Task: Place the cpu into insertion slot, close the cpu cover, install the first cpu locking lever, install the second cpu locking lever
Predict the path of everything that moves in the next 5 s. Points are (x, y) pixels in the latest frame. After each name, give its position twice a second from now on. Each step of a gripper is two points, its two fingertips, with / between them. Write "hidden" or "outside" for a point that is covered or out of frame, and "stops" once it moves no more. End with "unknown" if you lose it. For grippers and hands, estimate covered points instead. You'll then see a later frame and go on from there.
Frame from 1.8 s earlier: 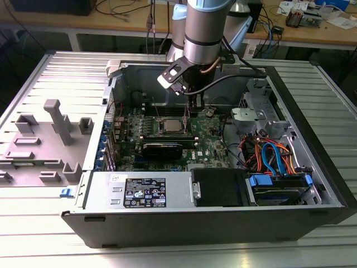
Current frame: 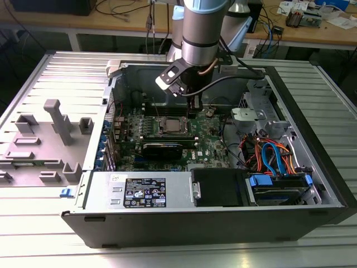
gripper: (191, 117)/(191, 117) (188, 117)/(188, 117) (183, 117)/(183, 117) (179, 117)/(179, 117) (179, 117)/(179, 117) (179, 117)/(179, 117) (178, 117)/(178, 117) (176, 117)/(176, 117) (174, 117)/(174, 117) (170, 118)/(170, 118) (167, 121)/(167, 121)

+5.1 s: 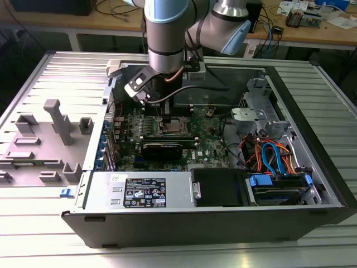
CPU locking lever: (160, 125) (160, 125) (160, 125) (160, 125) (160, 125) (160, 125) (164, 126) (167, 127) (168, 128) stops
gripper: (166, 122)/(166, 122) (165, 124)/(165, 124) (165, 124)/(165, 123) (165, 123)/(165, 122) (163, 124)/(163, 124) (162, 125)/(162, 125) (162, 125)/(162, 125) (174, 124)/(174, 124) stops

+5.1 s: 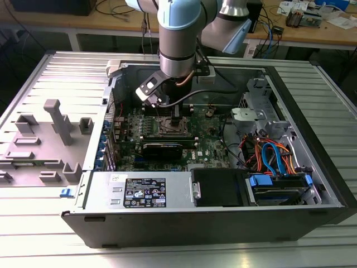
gripper: (175, 124)/(175, 124) (175, 123)/(175, 123) (175, 120)/(175, 120) (175, 116)/(175, 116) (175, 112)/(175, 112) stops

